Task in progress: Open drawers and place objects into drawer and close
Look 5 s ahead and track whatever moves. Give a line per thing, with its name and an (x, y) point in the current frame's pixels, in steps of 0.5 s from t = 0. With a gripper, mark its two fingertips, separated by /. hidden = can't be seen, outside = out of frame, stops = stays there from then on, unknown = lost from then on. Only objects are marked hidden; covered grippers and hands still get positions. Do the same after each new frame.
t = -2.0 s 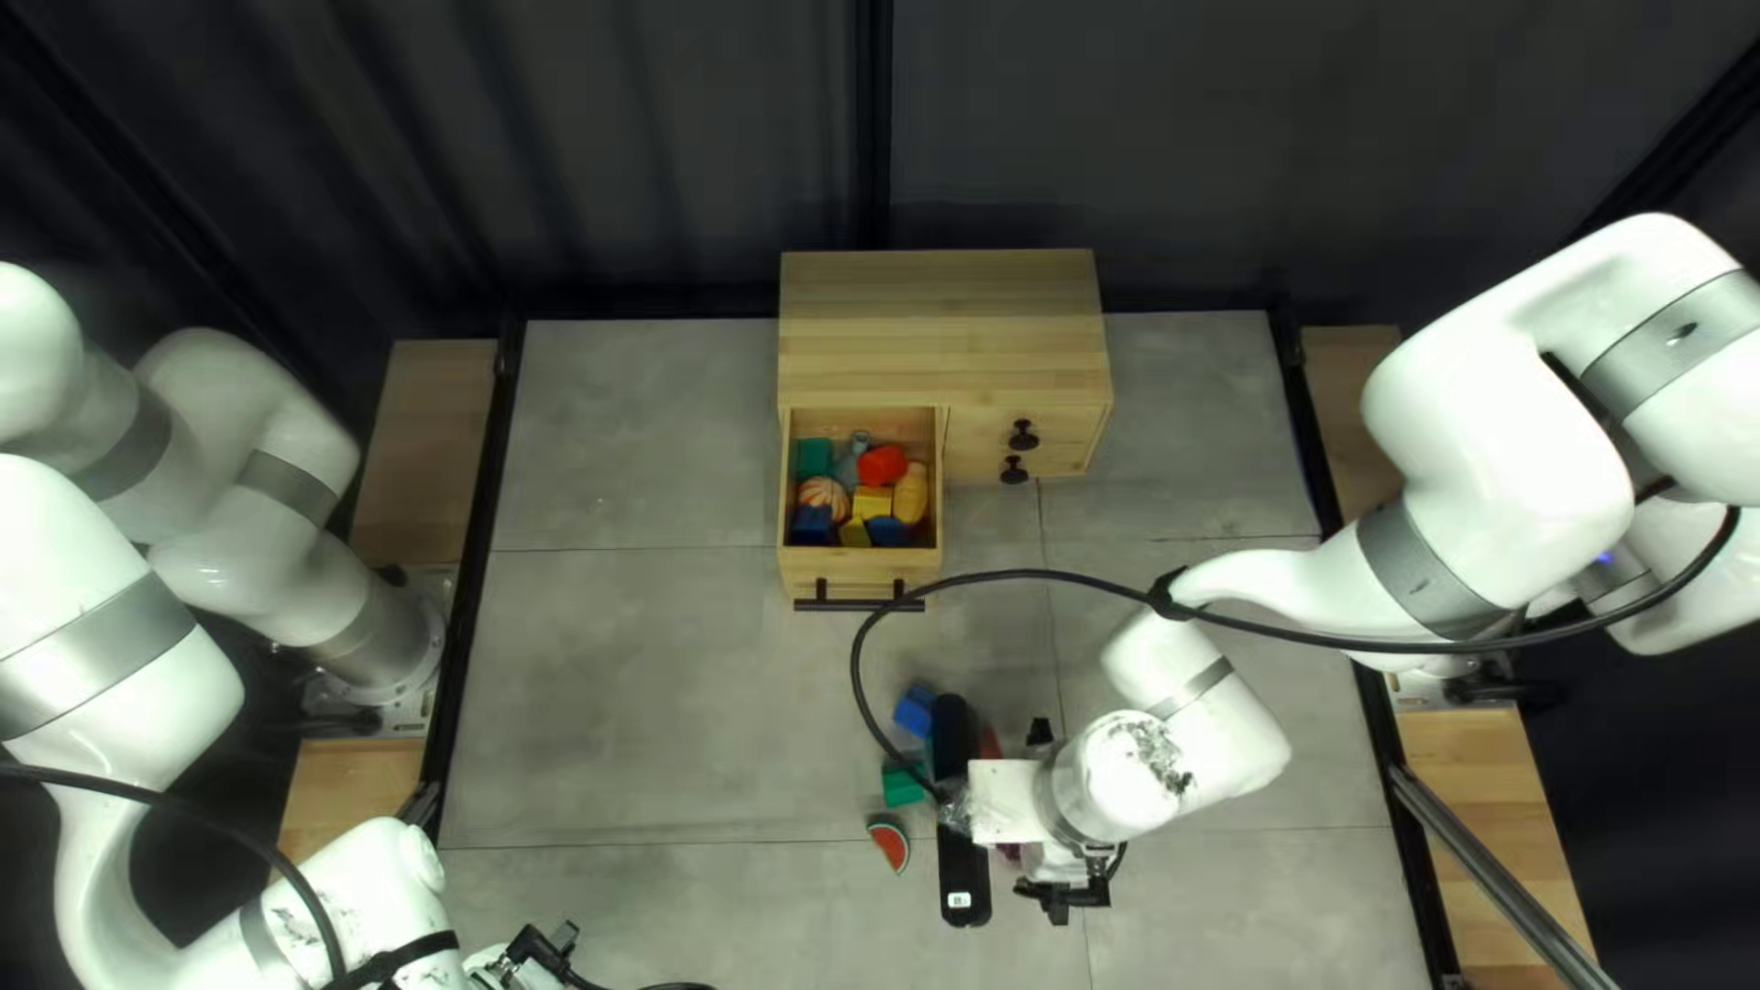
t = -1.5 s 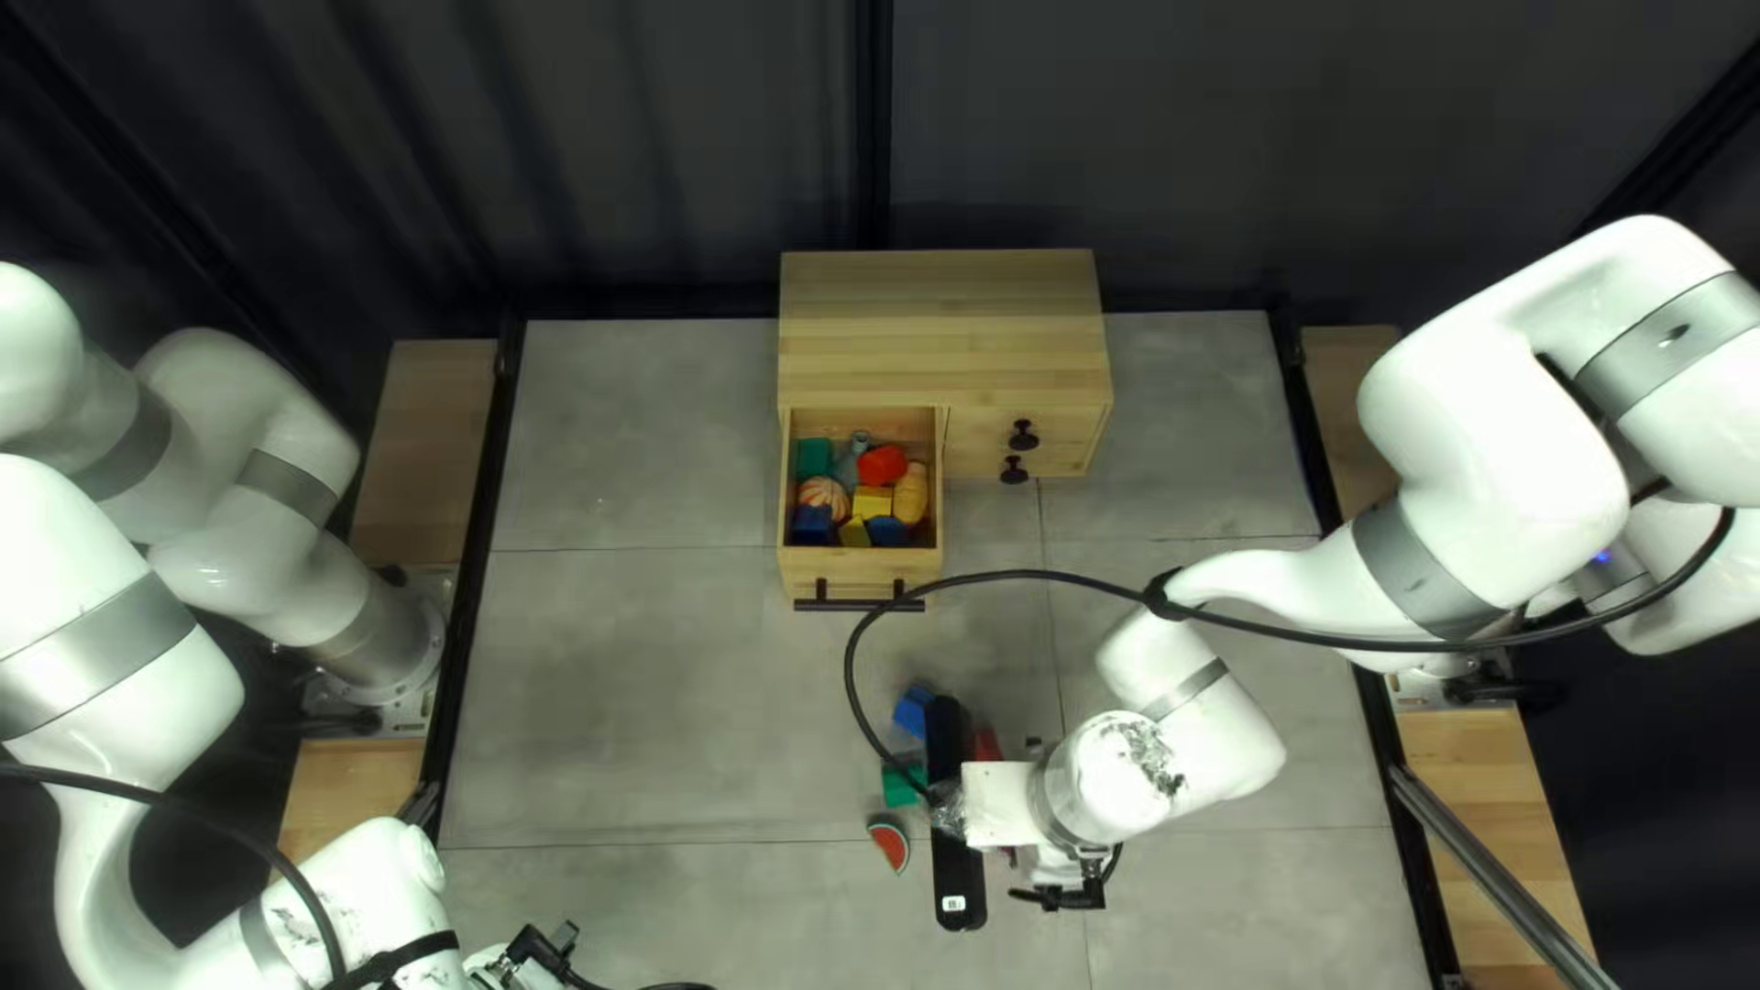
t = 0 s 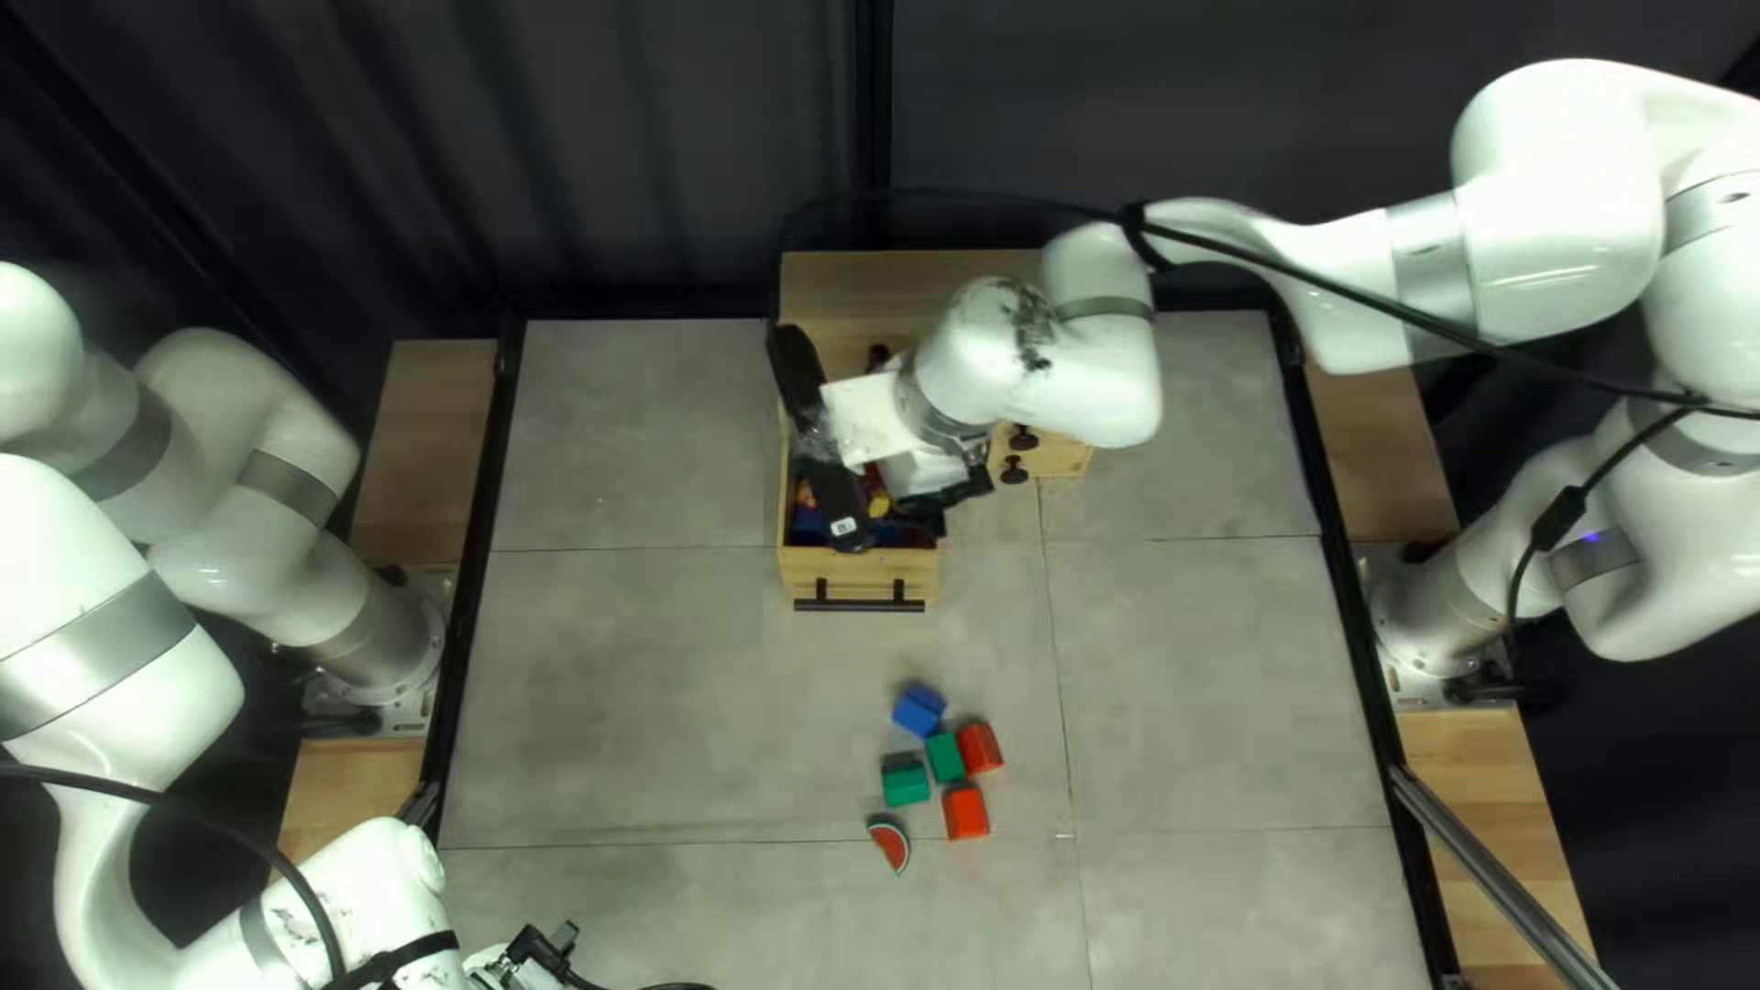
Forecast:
red block: (979, 745) (979, 745) hidden hidden hidden hidden hidden (1001, 674) (947, 554) hidden hidden
right gripper: (858, 465)/(877, 506) (1000, 602)/(1036, 670) (1015, 718)/(1053, 786) (990, 709)/(1026, 775) (980, 712)/(1012, 771) (975, 718)/(1001, 770) (969, 724)/(990, 768) (984, 674)/(1003, 715) (936, 535)/(956, 576) (903, 480)/(925, 538) (922, 537)/(949, 608)

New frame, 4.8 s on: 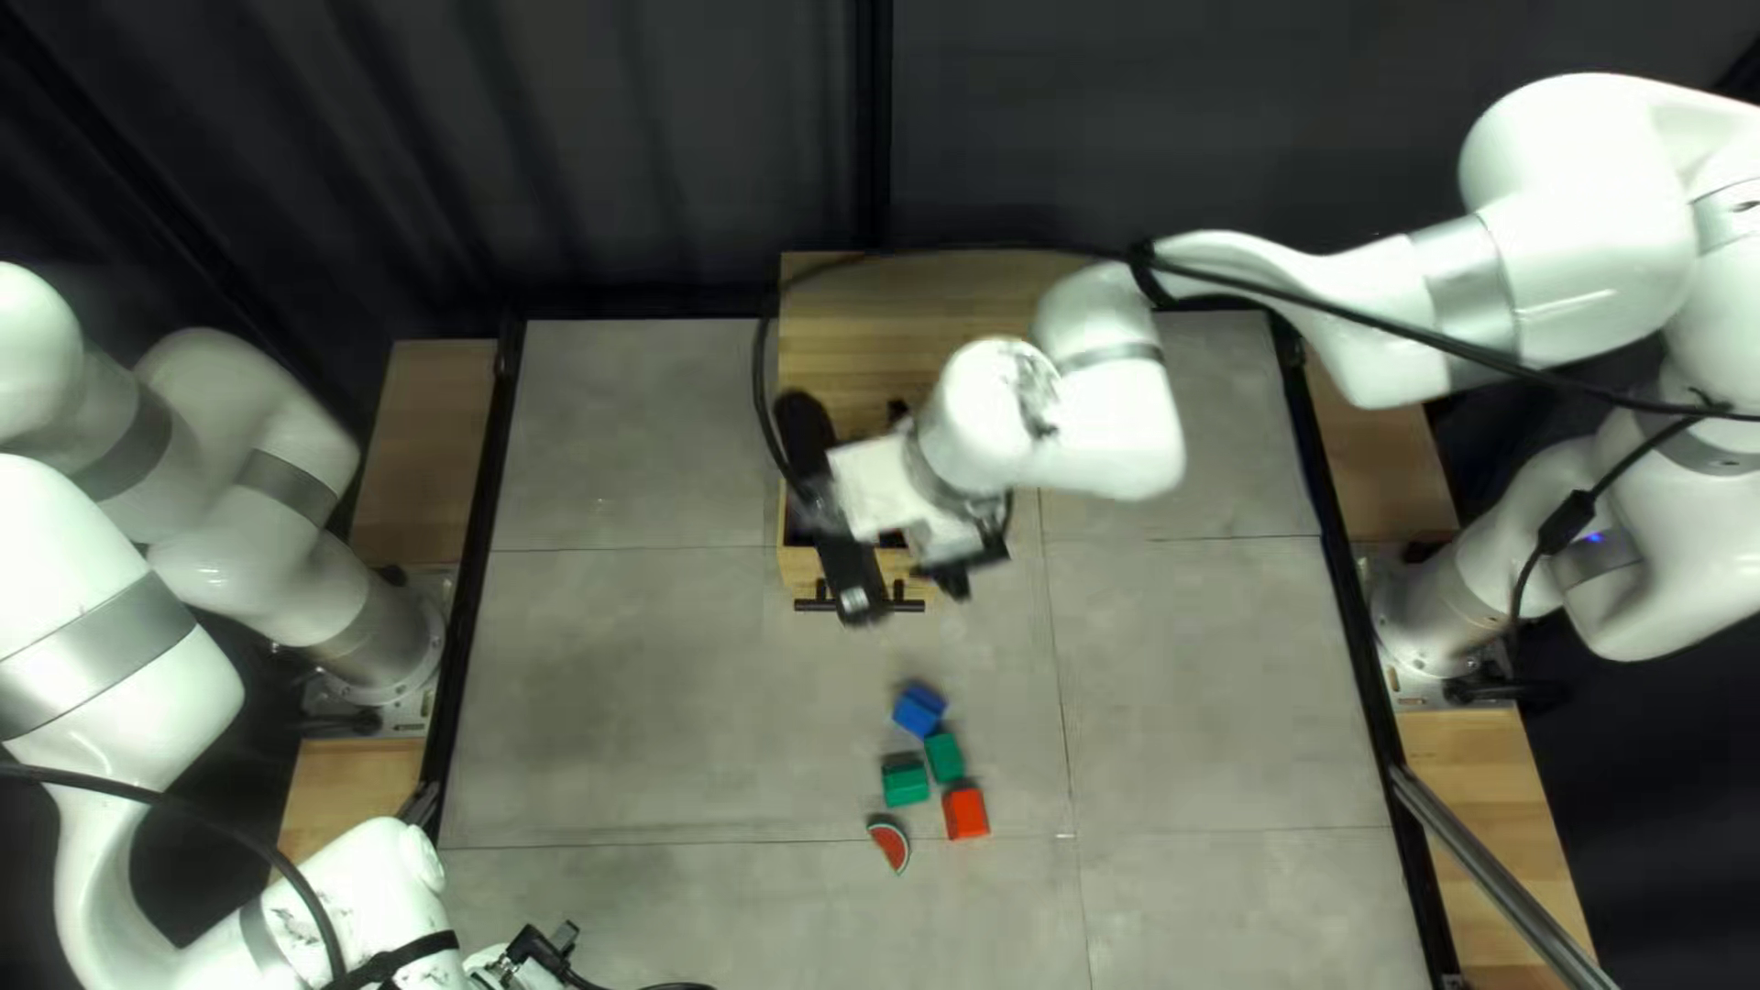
right gripper: (888, 467)/(913, 539) (994, 684)/(1027, 756) (1001, 756)/(1042, 828) (981, 757)/(1020, 824) (968, 756)/(1004, 821) (946, 764)/(981, 827) (932, 774)/(963, 838) (933, 786)/(957, 842) (931, 745)/(947, 789) (920, 621)/(936, 665) (899, 504)/(914, 548)

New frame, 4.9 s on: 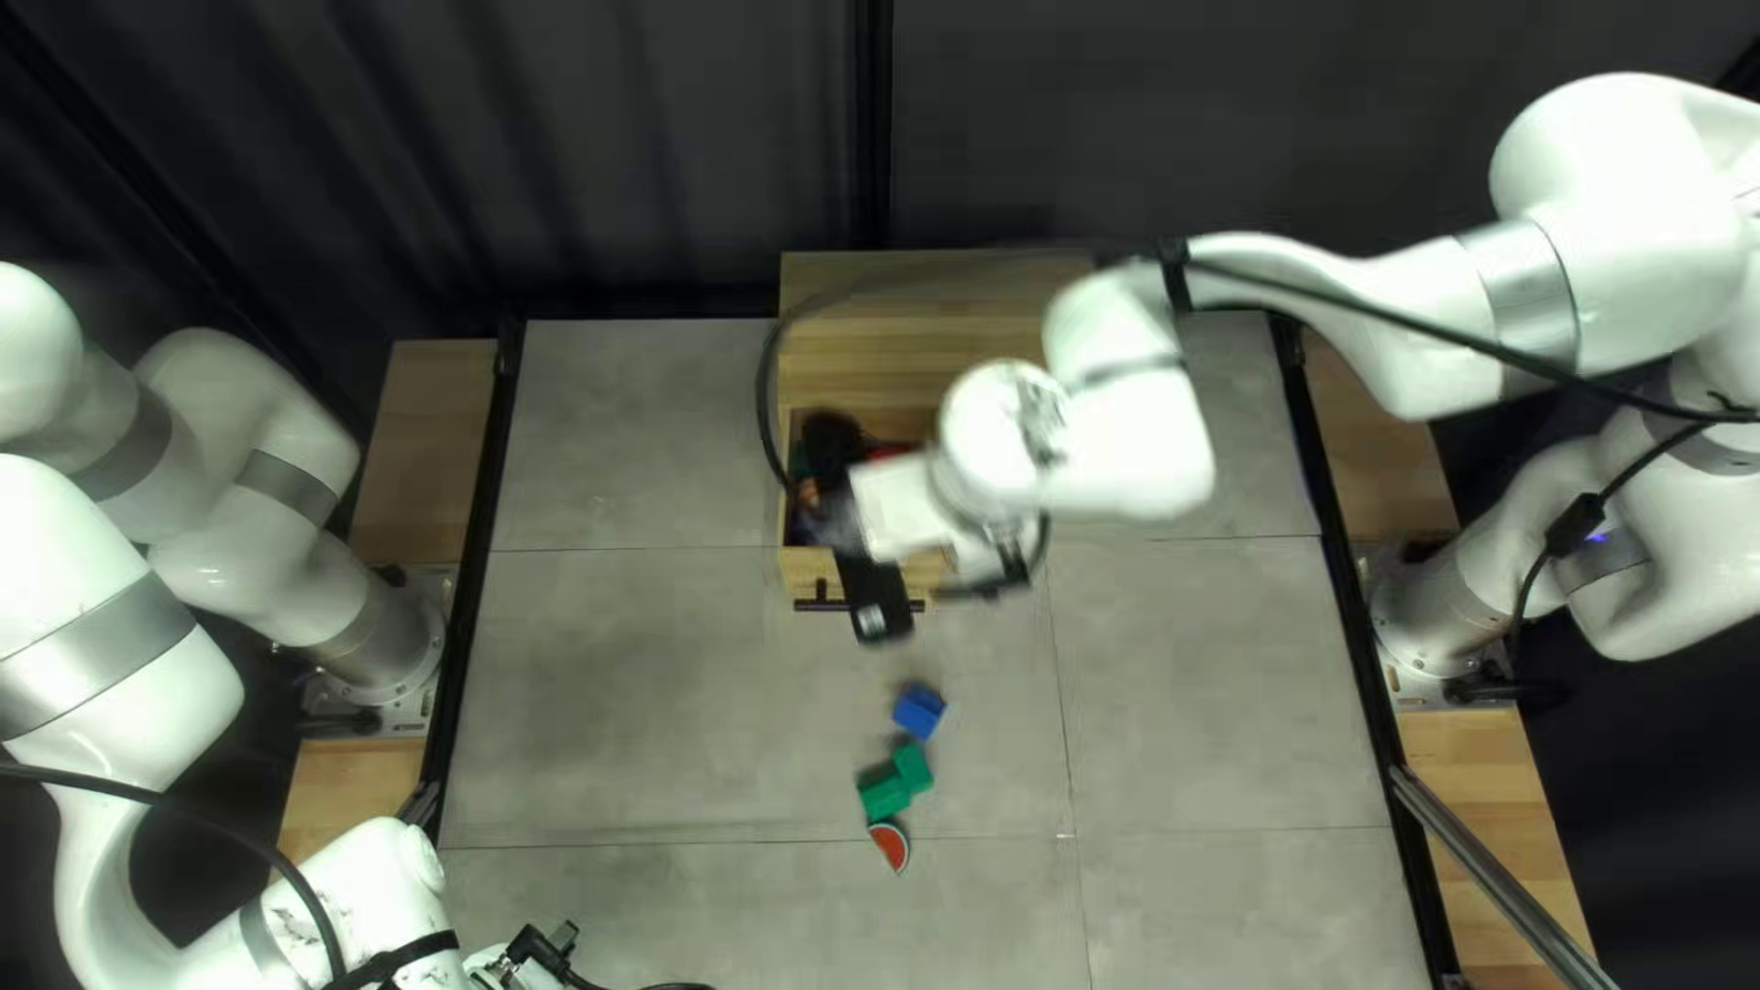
right gripper: (910, 517)/(927, 561) (853, 470)/(860, 514) (832, 456)/(841, 516) (852, 511)/(875, 574) (884, 606)/(927, 656) (916, 701)/(978, 737) (919, 736)/(989, 766) (900, 724)/(969, 753) (882, 712)/(948, 740) (880, 702)/(938, 729) (890, 701)/(933, 726)

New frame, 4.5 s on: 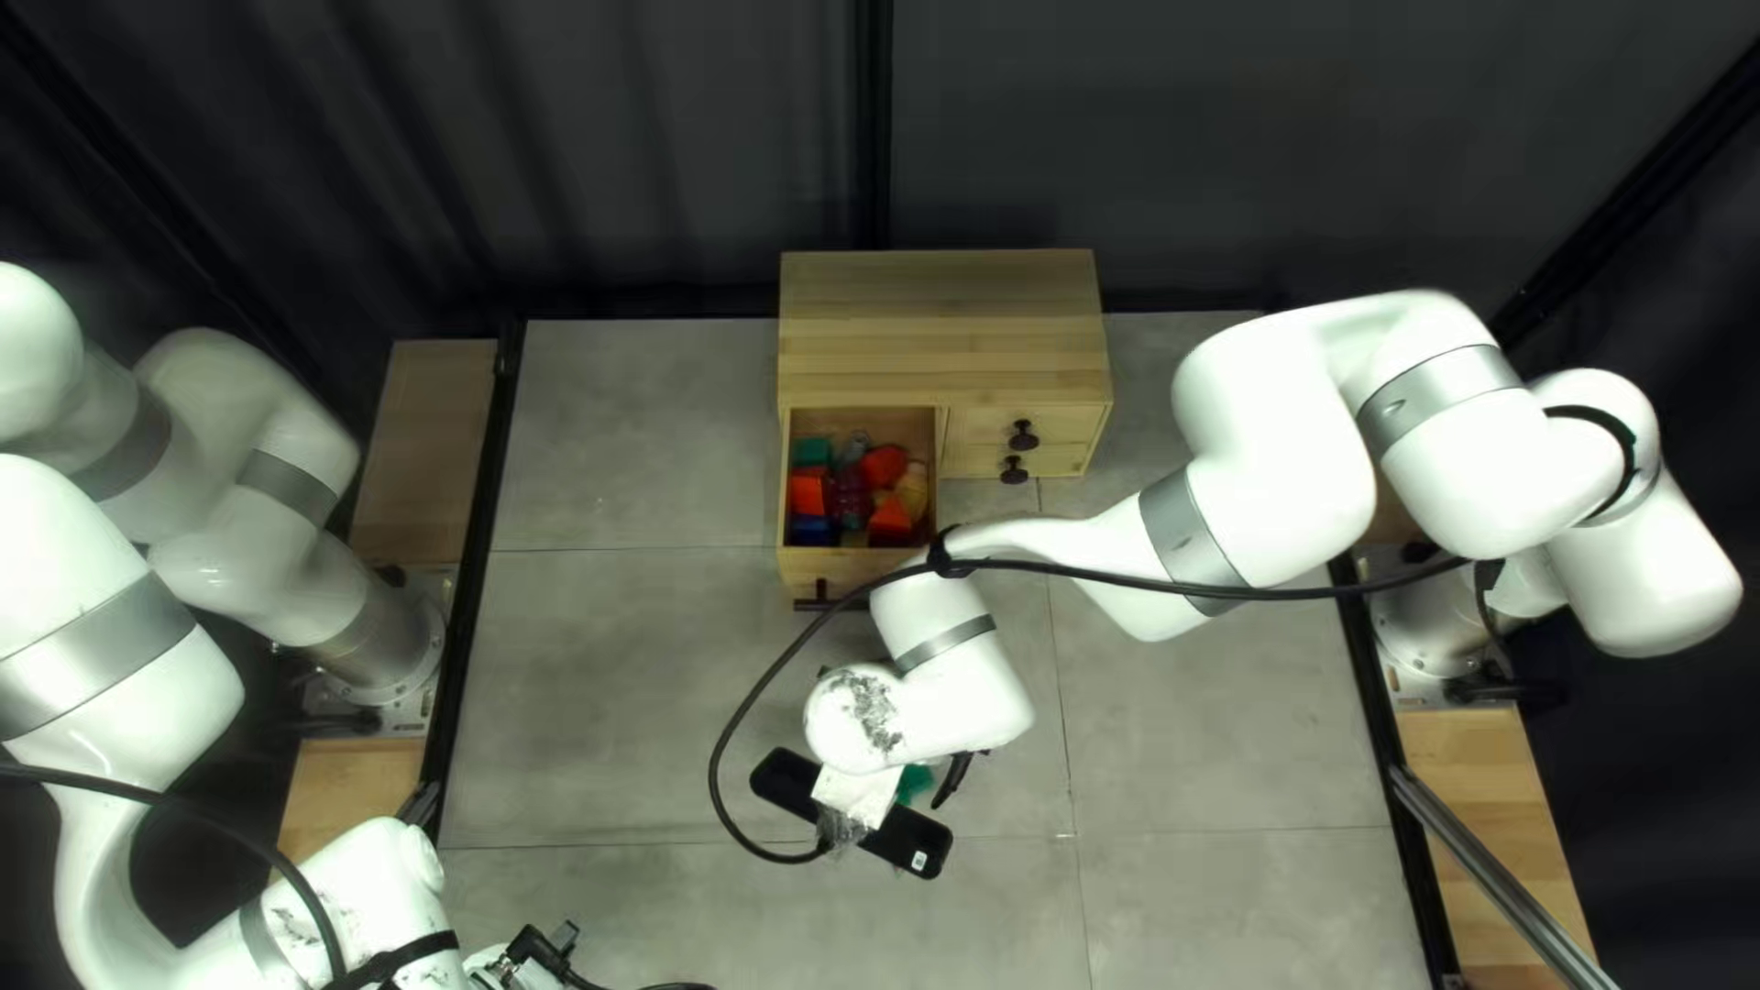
red block: (806, 495) (806, 495) (806, 495) (807, 490) (809, 477) (809, 445) stops
right gripper: (880, 701)/(938, 729) (890, 701)/(932, 726) (883, 685)/(924, 710) (859, 574)/(901, 602) (847, 486)/(892, 520) (899, 514)/(956, 563) (1022, 698)/(1073, 759) (944, 752)/(975, 822) (917, 742)/(944, 810) (903, 740)/(924, 797) (914, 727)/(930, 771)

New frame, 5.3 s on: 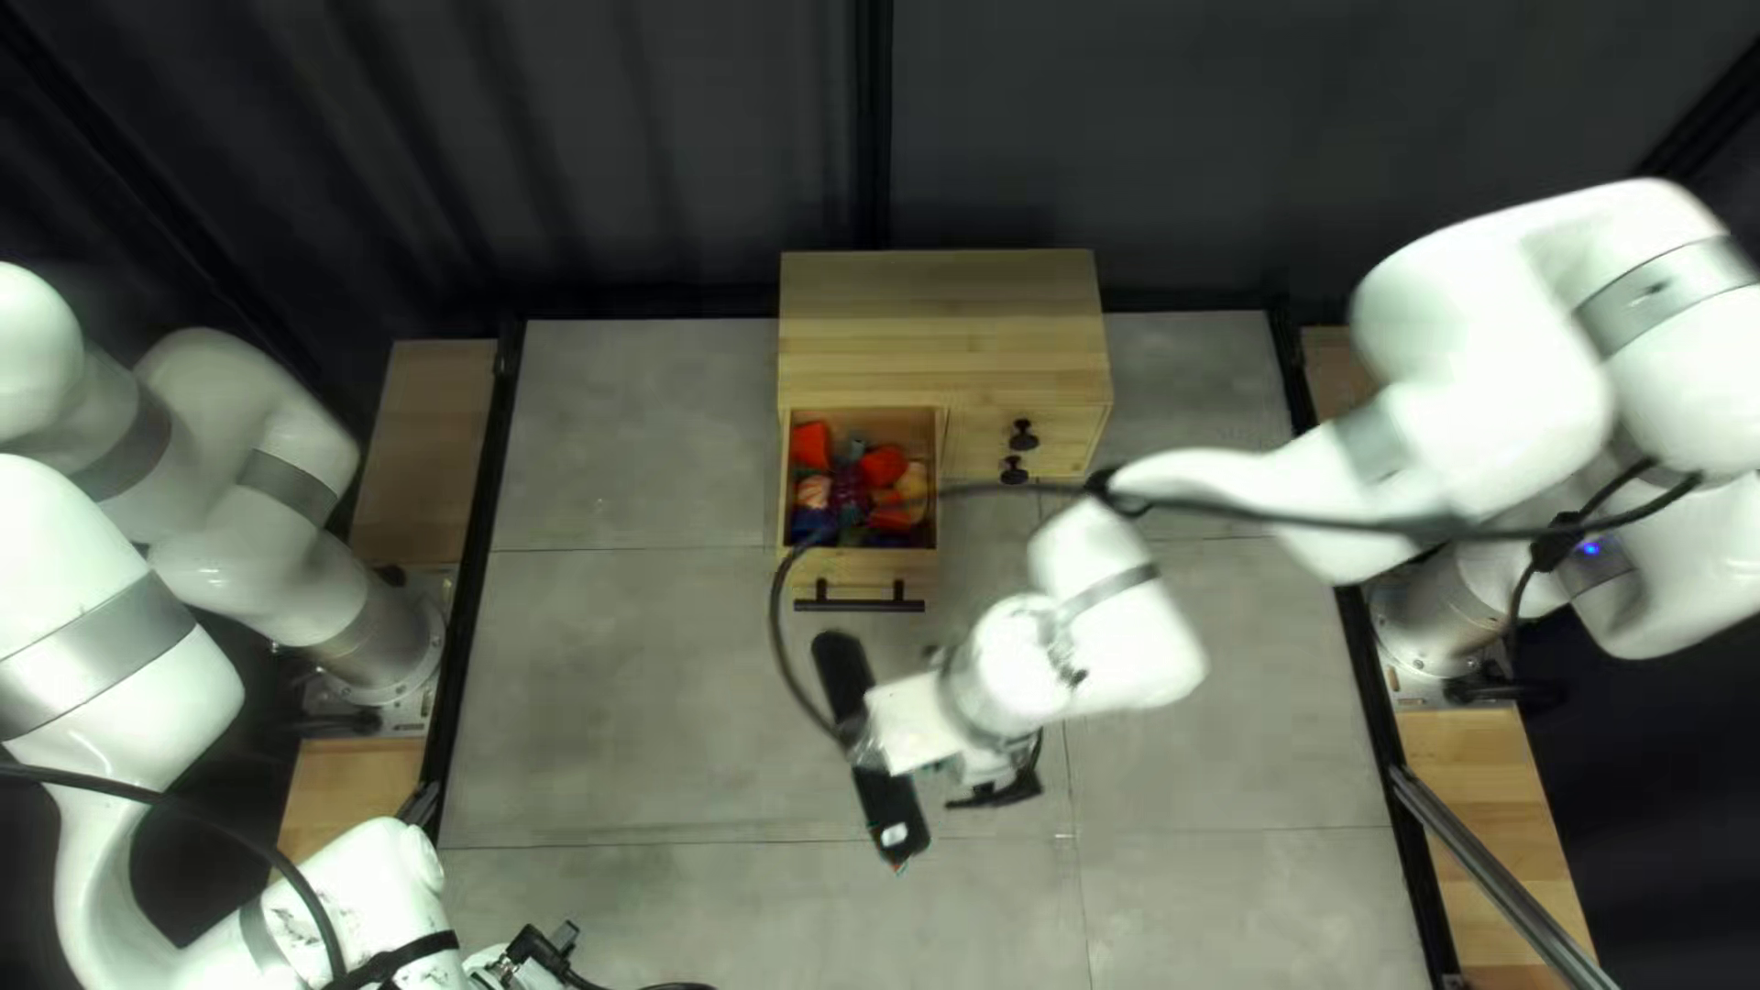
right gripper: (927, 701)/(943, 745) (925, 524)/(934, 570) (903, 440)/(908, 504) (1023, 462)/(1047, 533) (1232, 649)/(1286, 712) (1339, 891)/(1400, 951) outside outside outside outside outside

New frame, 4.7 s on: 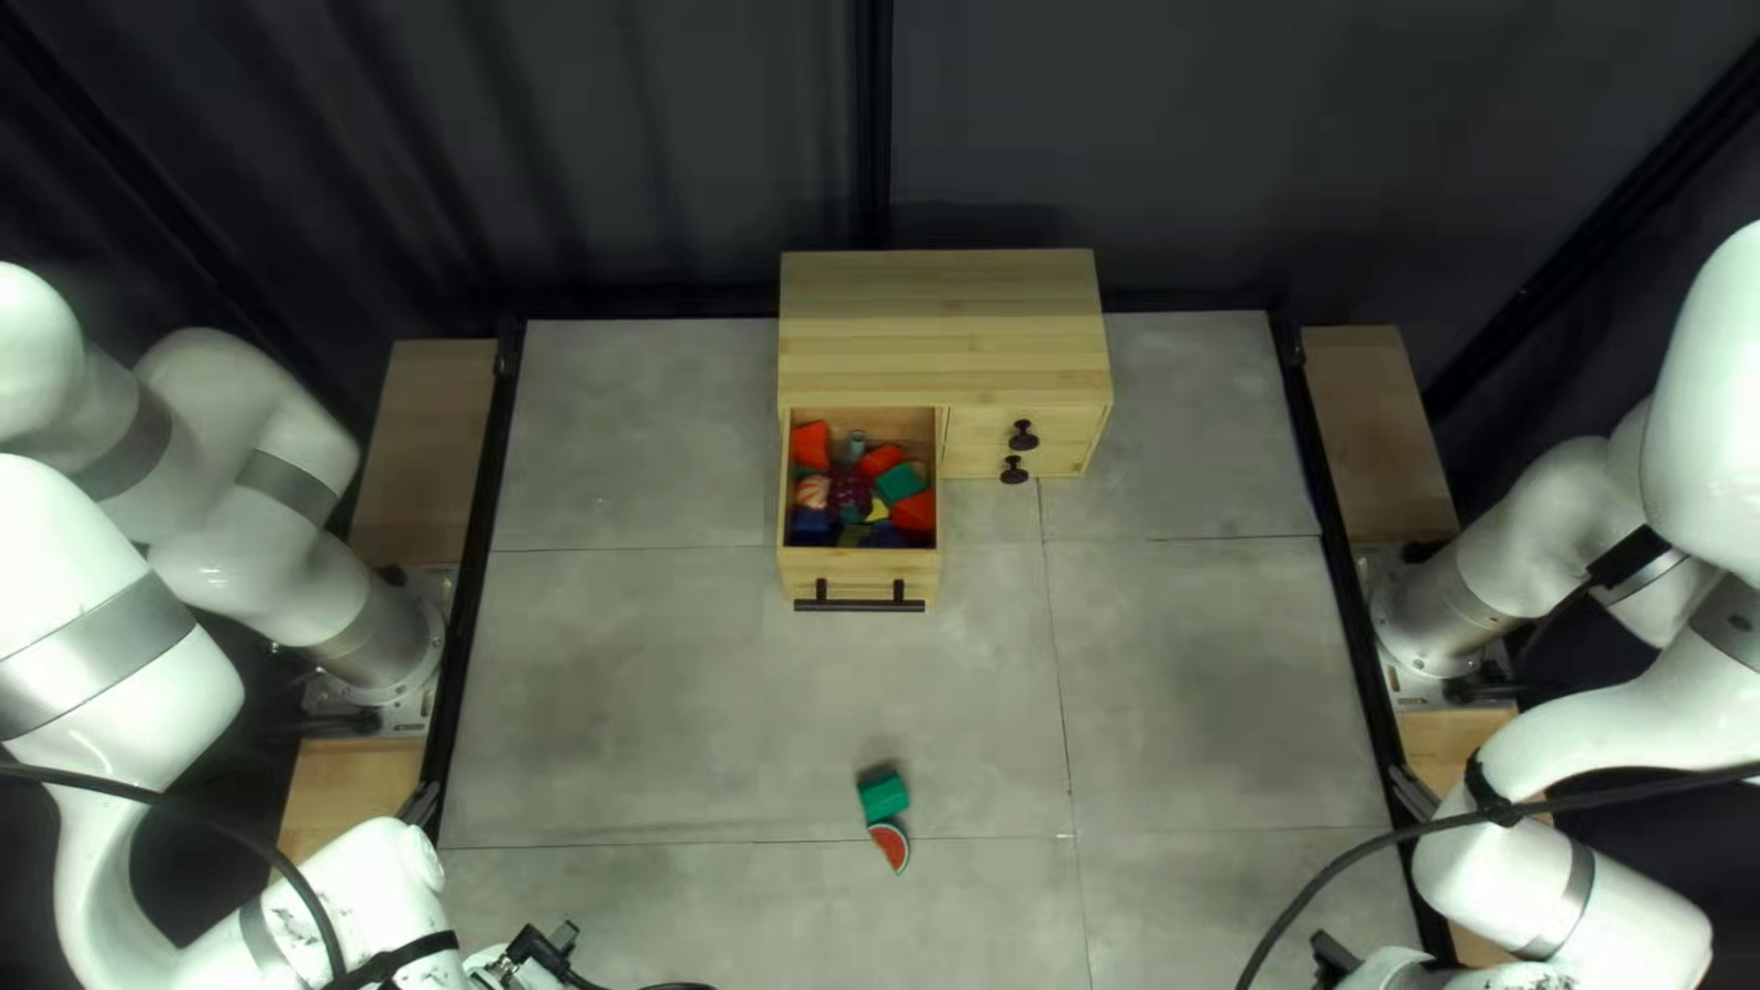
left gripper: outside outside (627, 932)/(687, 877) (675, 914)/(737, 862) (724, 897)/(787, 847) (794, 859)/(857, 814) (829, 833)/(892, 795) (850, 813)/(907, 786) (860, 772)/(907, 754) (859, 696)/(905, 673) (855, 626)/(893, 596)

